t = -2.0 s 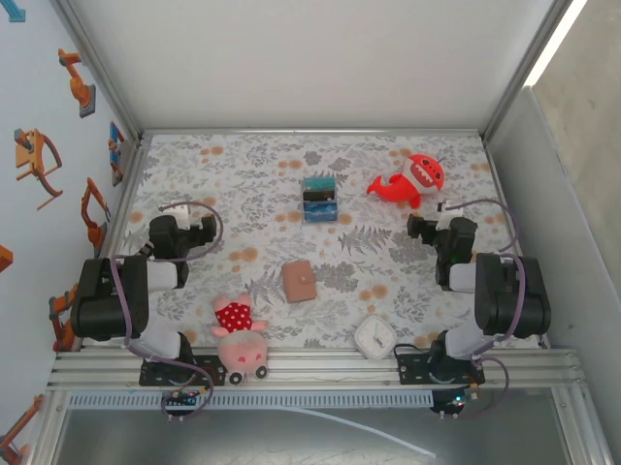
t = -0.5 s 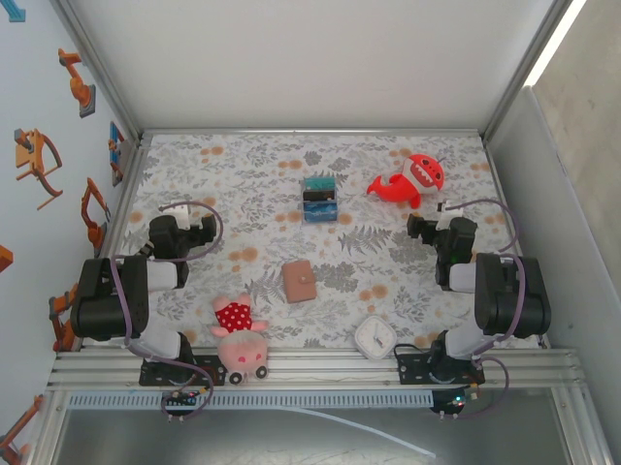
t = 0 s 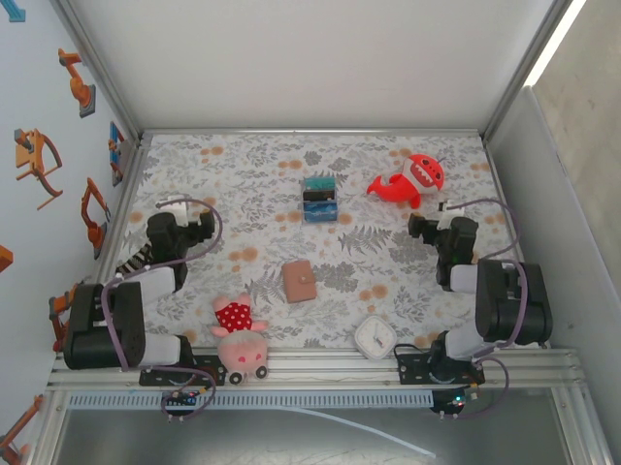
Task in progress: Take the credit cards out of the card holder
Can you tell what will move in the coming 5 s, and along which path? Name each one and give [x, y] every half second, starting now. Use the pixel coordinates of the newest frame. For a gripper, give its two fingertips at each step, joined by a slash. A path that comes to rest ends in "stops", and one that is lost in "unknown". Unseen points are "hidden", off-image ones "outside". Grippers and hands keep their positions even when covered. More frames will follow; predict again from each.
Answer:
pink leather card holder: [299, 281] [299, 281] [299, 281] [299, 281] [299, 281] [299, 281] [298, 280] [297, 278] hidden [311, 249] [313, 251]
robot's left gripper: [173, 212]/[206, 212] [192, 198]/[227, 198] [244, 237]/[279, 241] [271, 262]/[305, 267] [278, 277]/[312, 283] [285, 283]/[317, 289] [284, 280]/[316, 289] [286, 279]/[310, 286] [287, 271]/[308, 279] [296, 253]/[316, 265] [302, 249]/[322, 262]
robot's right gripper: [418, 213]/[450, 216] [432, 207]/[465, 214] [427, 200]/[462, 208] [415, 206]/[452, 210] [413, 216]/[450, 222] [414, 215]/[451, 221] [414, 216]/[451, 222] [412, 218]/[449, 225] [396, 224]/[429, 233] [358, 235]/[379, 244] [332, 239]/[347, 243]

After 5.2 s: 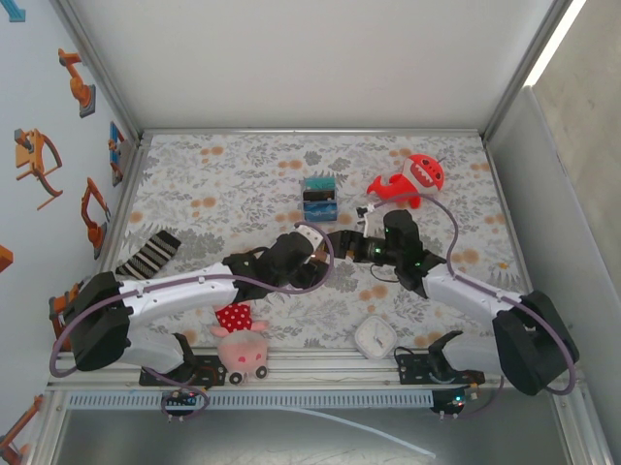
pink leather card holder: [314, 252] [315, 250] [312, 244] [319, 239] [329, 235] [321, 242] [320, 244] [319, 242] [316, 240] [309, 228] [303, 221]
robot's left gripper: [305, 250]/[324, 265] [306, 248]/[327, 264] [293, 232]/[324, 253] [252, 224]/[286, 239] [254, 232]/[277, 241] [285, 241]/[294, 255] [311, 251]/[313, 265] [312, 255]/[313, 259] [309, 253]/[310, 255] [302, 242]/[304, 244] [295, 232]/[298, 234]
robot's right gripper: [320, 241]/[332, 244] [317, 237]/[318, 237] [316, 230]/[318, 230] [331, 221]/[333, 221] [332, 220]/[335, 220] [322, 228]/[324, 227] [321, 228]/[322, 227] [319, 226]/[320, 225] [320, 220]/[332, 213] [343, 209]/[361, 209] [324, 230]/[338, 229]

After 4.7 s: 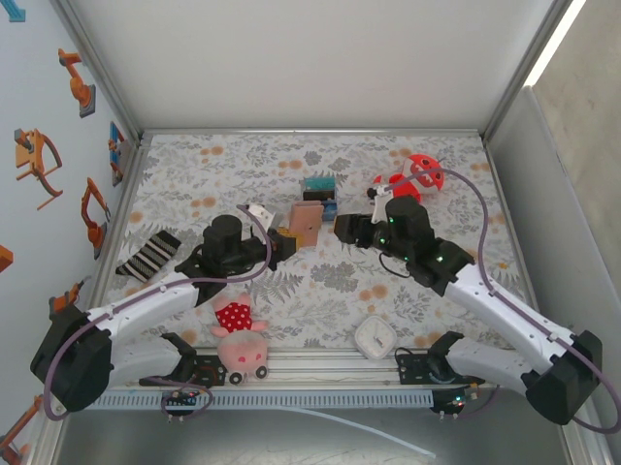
robot's right gripper: [336, 219]/[352, 219] [319, 229]/[334, 228] [317, 229]/[330, 228] [308, 226]/[320, 225] [306, 224]/[317, 223] [308, 225]/[317, 224] [311, 225]/[316, 224] [315, 225]/[317, 224] [318, 226]/[318, 225] [321, 226]/[321, 226] [326, 222]/[327, 222]

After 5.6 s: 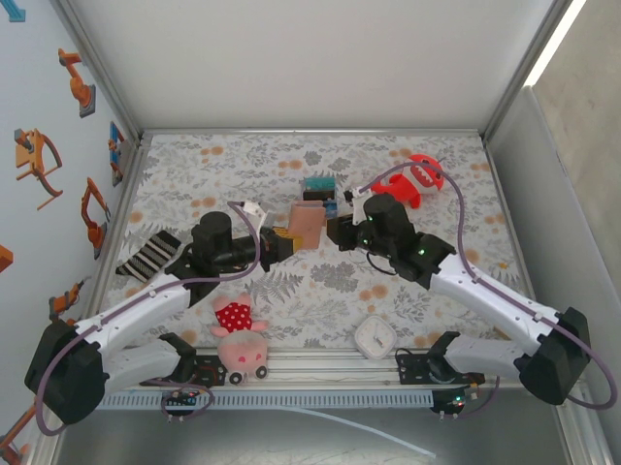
robot's right gripper: [328, 223]/[332, 221] [330, 223]/[337, 221] [334, 223]/[342, 222] [342, 222]/[355, 221] [354, 221]/[370, 221] [346, 231]/[358, 222] [330, 233]/[335, 225] [329, 232]/[332, 226] [329, 231]/[331, 226] [330, 234]/[331, 231] [328, 237]/[330, 232]

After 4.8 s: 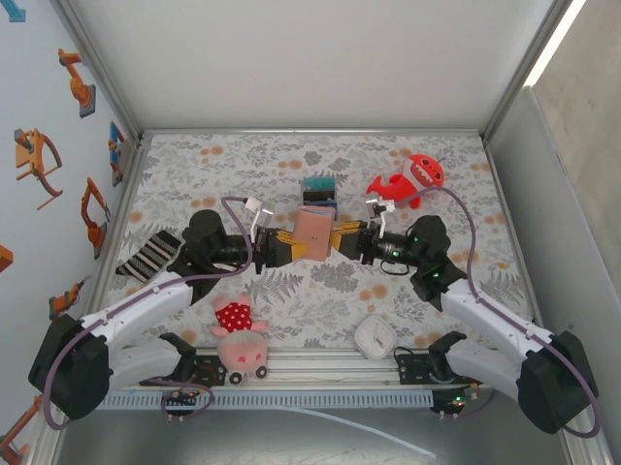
robot's left gripper: [305, 248]/[305, 251] [307, 246]/[307, 248] [304, 235]/[307, 245] [297, 229]/[305, 238] [295, 232]/[306, 240] [303, 232]/[318, 247] [309, 231]/[327, 246] [307, 229]/[322, 240] [306, 231]/[317, 238] [304, 230]/[314, 236] [298, 226]/[318, 239]

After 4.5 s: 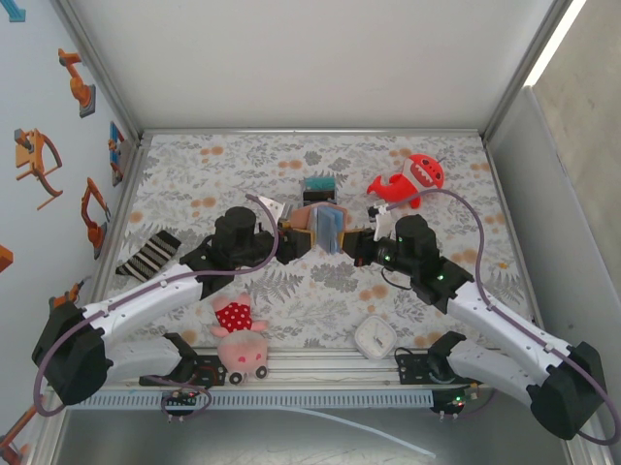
robot's left gripper: [304, 230]/[314, 236] [298, 226]/[318, 239] [303, 232]/[324, 250] [300, 232]/[316, 243] [300, 231]/[309, 237] [306, 234]/[308, 235] [304, 236]/[305, 237] [303, 238]/[303, 238] [306, 240]/[306, 240] stops
robot's right gripper: [339, 235]/[340, 235] [339, 234]/[339, 234] [339, 234]/[340, 234] [339, 234]/[340, 234] [339, 234]/[340, 234] [337, 236]/[338, 235] [331, 238]/[331, 238] [330, 237]/[331, 236] [329, 236]/[334, 234] [326, 237]/[338, 232] [332, 235]/[333, 234]

